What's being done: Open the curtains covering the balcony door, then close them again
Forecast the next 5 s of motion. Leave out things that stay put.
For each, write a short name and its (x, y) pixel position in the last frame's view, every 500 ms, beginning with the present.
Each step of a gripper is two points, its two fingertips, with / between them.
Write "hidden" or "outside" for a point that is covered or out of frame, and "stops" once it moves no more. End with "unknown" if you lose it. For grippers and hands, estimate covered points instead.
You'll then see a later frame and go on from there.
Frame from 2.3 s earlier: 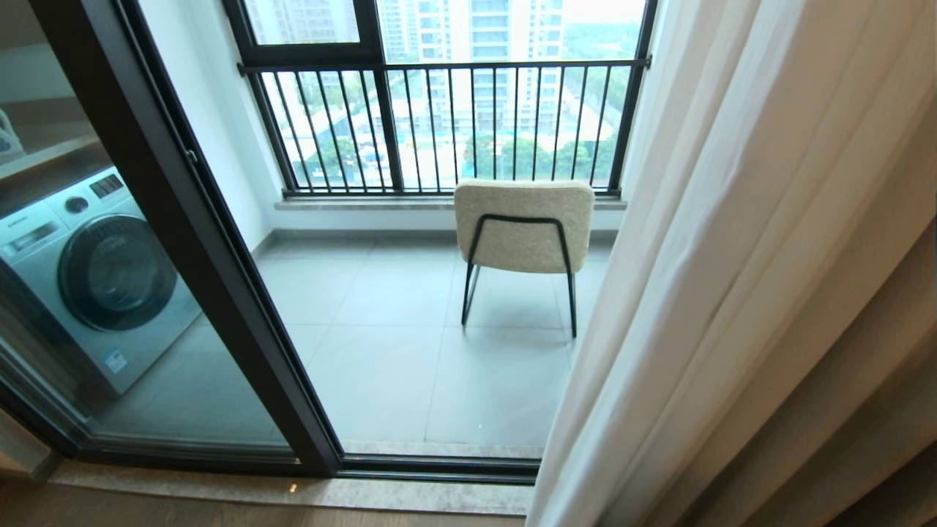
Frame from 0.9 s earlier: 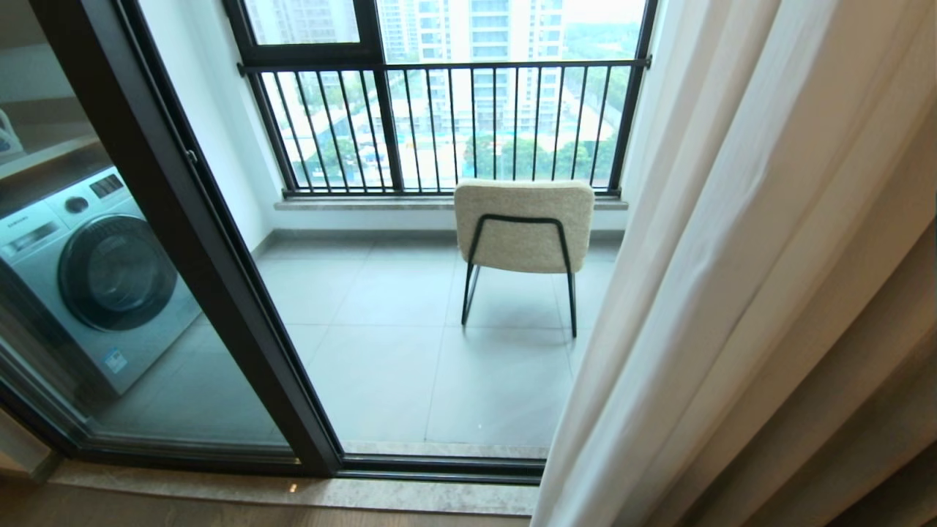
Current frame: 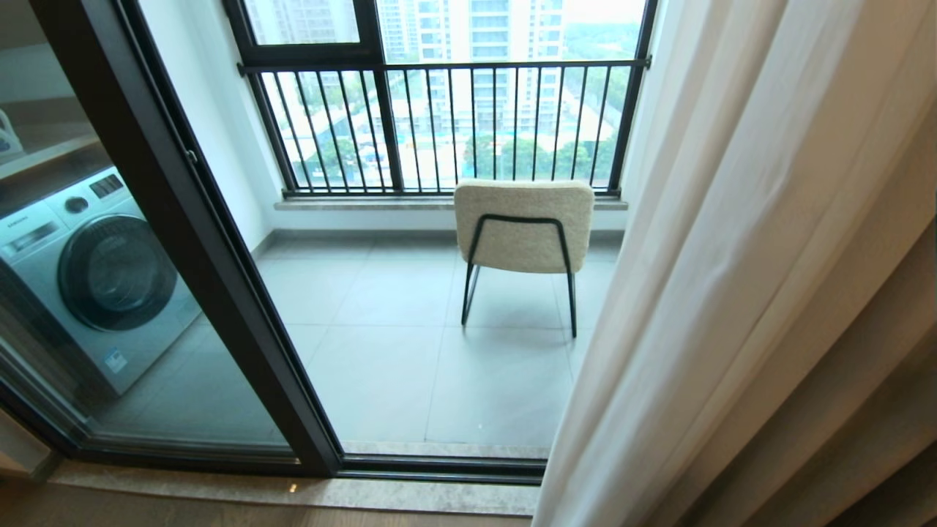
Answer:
robot's right gripper: outside outside (881, 368)/(881, 346) (835, 404)/(840, 342) (819, 358)/(828, 291) (803, 308)/(814, 248) (812, 240)/(811, 199) (739, 210)/(754, 177) (687, 172)/(725, 151) (687, 146)/(746, 137) (665, 148)/(728, 140)

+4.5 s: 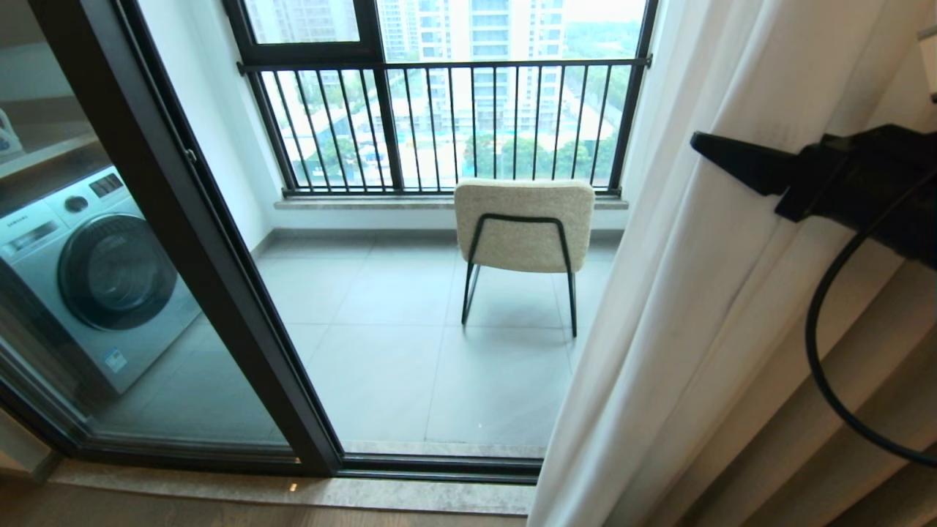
white sheer curtain: (710, 227) (704, 229) (698, 230) (693, 231) (690, 231) (690, 232) (698, 235) (702, 237) (707, 240) (710, 242) (724, 244)
robot's right gripper: (687, 145)/(747, 136) (663, 148)/(726, 140) (645, 161)/(708, 148) (642, 157)/(707, 146) (655, 151)/(703, 145) (683, 141)/(685, 140) (707, 126)/(709, 126) (727, 124)/(729, 124) stops

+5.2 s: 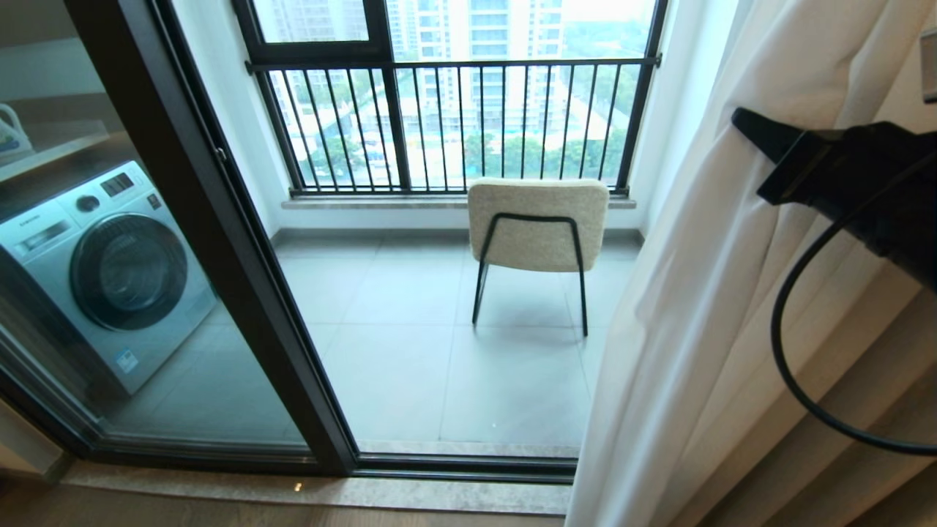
white sheer curtain: (735, 246) (765, 254) (776, 263) (779, 277) (779, 283) (784, 284) (791, 284) (792, 284) (791, 284) (789, 281) (786, 277)
robot's right gripper: (734, 123)/(737, 124) (735, 122)/(738, 122) (748, 97)/(750, 97) (739, 80)/(742, 81) (725, 79)/(727, 79) stops

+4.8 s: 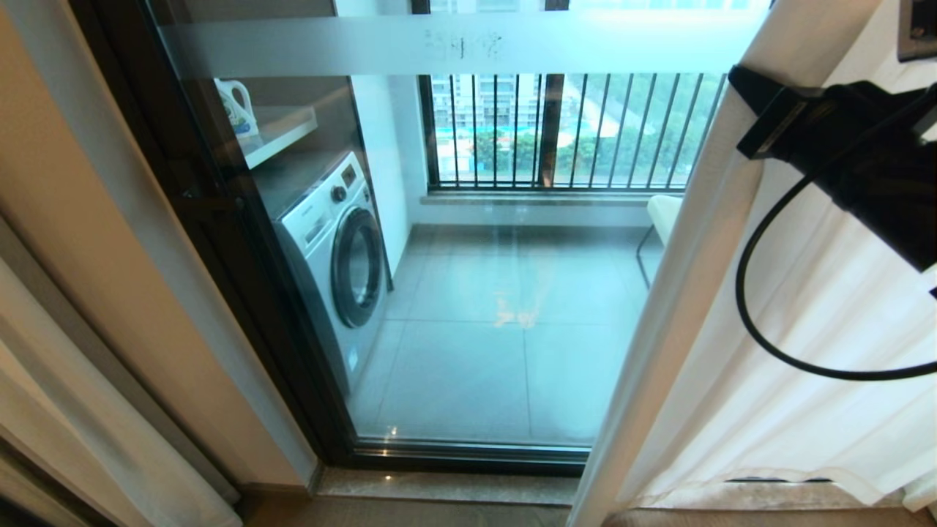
white sheer curtain: (788, 278) (783, 276) (779, 275) (779, 271) (770, 264) (738, 257) (705, 249) (680, 246) (659, 246) (700, 252) (739, 260)
robot's right gripper: (726, 81)/(729, 81) (726, 83)/(728, 83) (726, 85)/(729, 85) (719, 91)/(721, 91) (671, 57)/(674, 57) (567, 52)/(569, 52) (479, 60)/(482, 59) (398, 90)/(401, 88) (386, 94)/(390, 92) (505, 43)/(508, 42) outside

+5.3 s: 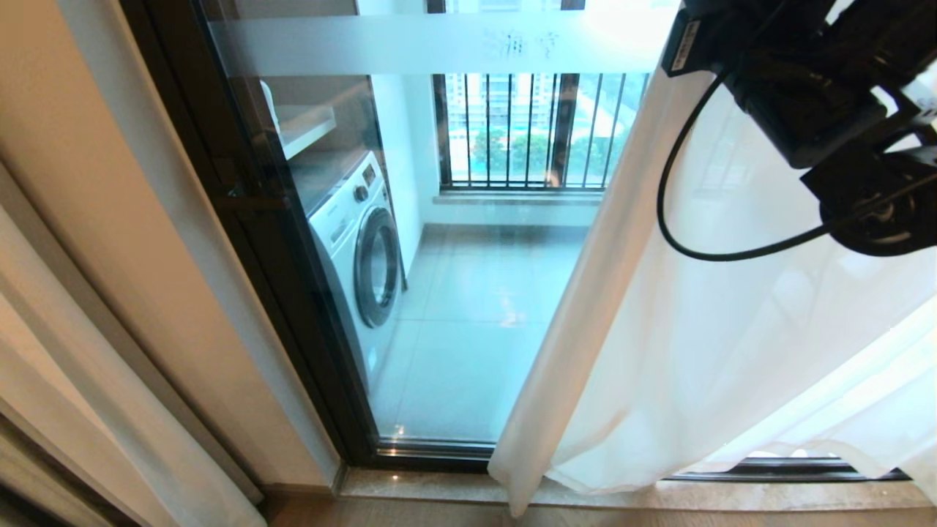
white sheer curtain: (754, 263) (769, 263) (784, 270) (796, 274) (808, 278) stops
robot's right gripper: outside outside (658, 38)/(743, 16) (691, 109)/(788, 78) (748, 207)/(839, 172) (832, 287)/(836, 285) (926, 369)/(929, 368) outside outside outside outside

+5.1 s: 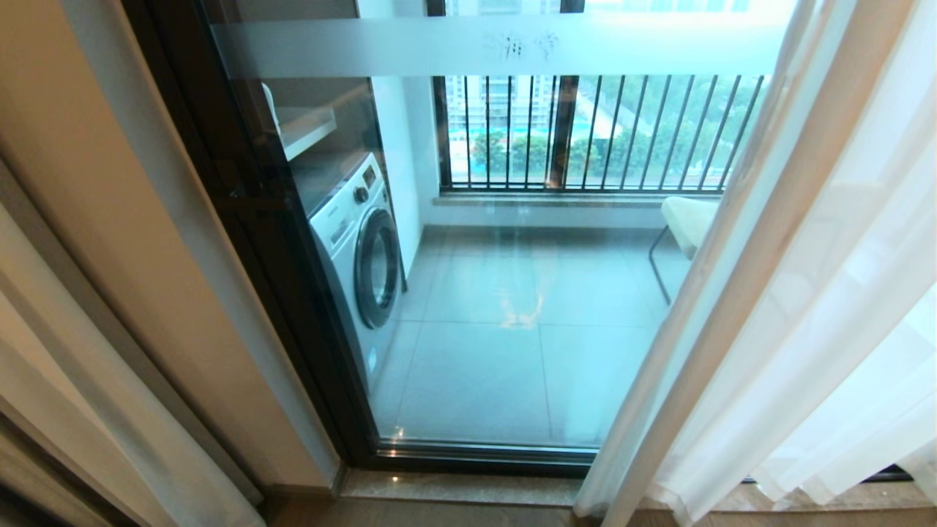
white sheer curtain: (808, 278) (808, 278) (807, 278) (820, 289) (831, 297) (832, 297) (832, 297) (833, 302) (838, 318) (840, 331) (840, 331)

